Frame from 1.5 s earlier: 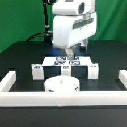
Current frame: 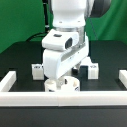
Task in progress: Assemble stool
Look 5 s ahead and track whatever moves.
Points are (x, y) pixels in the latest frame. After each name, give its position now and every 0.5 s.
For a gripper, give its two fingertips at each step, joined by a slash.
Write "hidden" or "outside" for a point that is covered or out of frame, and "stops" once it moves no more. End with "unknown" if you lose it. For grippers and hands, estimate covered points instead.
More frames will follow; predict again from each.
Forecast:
round white stool seat: (62, 86) (65, 85) (65, 85) (85, 86) (103, 86) (112, 86) stops
gripper: (64, 84)/(74, 75) (67, 82)/(72, 77) (67, 82)/(72, 77) (84, 83)/(88, 79) (112, 82)/(115, 78) (113, 84)/(116, 80) (111, 86)/(117, 78) (111, 86)/(117, 78) (111, 77)/(118, 70) (105, 70)/(118, 65) (97, 69)/(117, 65)

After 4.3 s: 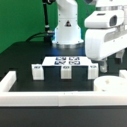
white stool leg: (93, 71) (93, 71) (93, 71) (93, 71) (93, 71) (93, 71) (93, 71) (95, 71) (98, 71) (102, 63) (106, 54)
gripper: (106, 70)/(117, 64) (102, 70)/(119, 65) (93, 72)/(116, 69) (88, 68)/(110, 66) (85, 64)/(106, 63) (85, 65)/(105, 64) (86, 67)/(105, 67) (89, 70)/(107, 70) (93, 70)/(103, 70) (94, 70)/(103, 69) (101, 50)/(111, 49)

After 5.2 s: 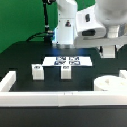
white stool leg: (108, 51) (117, 41) (118, 44) (118, 47) (113, 51) (110, 57) (116, 63) (121, 68) (121, 70) (119, 70) (119, 69)
gripper: (102, 51)/(113, 50) (110, 41)/(123, 39) (111, 42)/(124, 40) (110, 43)/(124, 39) (109, 45)/(122, 42) (105, 55)/(118, 53) (108, 59)/(121, 57) (114, 64)/(126, 62) (114, 65)/(126, 63) (112, 65)/(125, 63) (111, 65)/(124, 63)

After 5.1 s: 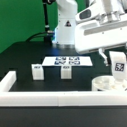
white stool leg: (119, 69) (118, 71) (116, 72) (116, 75) (114, 75) stops
gripper: (111, 64)/(124, 62) (111, 65)/(123, 63) (109, 68)/(122, 66) (109, 71)/(122, 69) (107, 71)/(120, 69) (101, 72)/(126, 68) (101, 72)/(126, 68) (105, 64)/outside (97, 63)/(122, 58) (99, 63)/(124, 56) (104, 62)/(120, 55)

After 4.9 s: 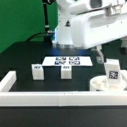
round white stool seat: (108, 86) (108, 86) (108, 86) (108, 86) (108, 86) (110, 86) (111, 86) stops
white stool leg: (113, 75) (113, 75) (113, 75) (113, 75) (113, 75) (113, 74) (113, 74) (117, 74) (122, 75) (119, 74) (118, 73)
gripper: (105, 62)/(122, 55) (108, 62)/(117, 56) (114, 66)/(114, 61) (122, 71)/(122, 65) (117, 73)/(118, 67) (117, 71)/(118, 68) (117, 72)/(120, 68) (118, 73)/outside (118, 74)/outside (111, 72)/(124, 70) (109, 70)/(120, 70)

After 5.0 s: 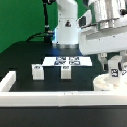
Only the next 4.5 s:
white stool leg: (118, 73) (120, 74) (122, 75) stops
gripper: (109, 70)/(120, 70) (116, 69)/(121, 70) (122, 69)/(120, 71) (125, 62)/outside (123, 60)/outside (124, 58)/outside (122, 58)/outside (125, 59)/outside (124, 68)/outside (122, 72)/(126, 66)

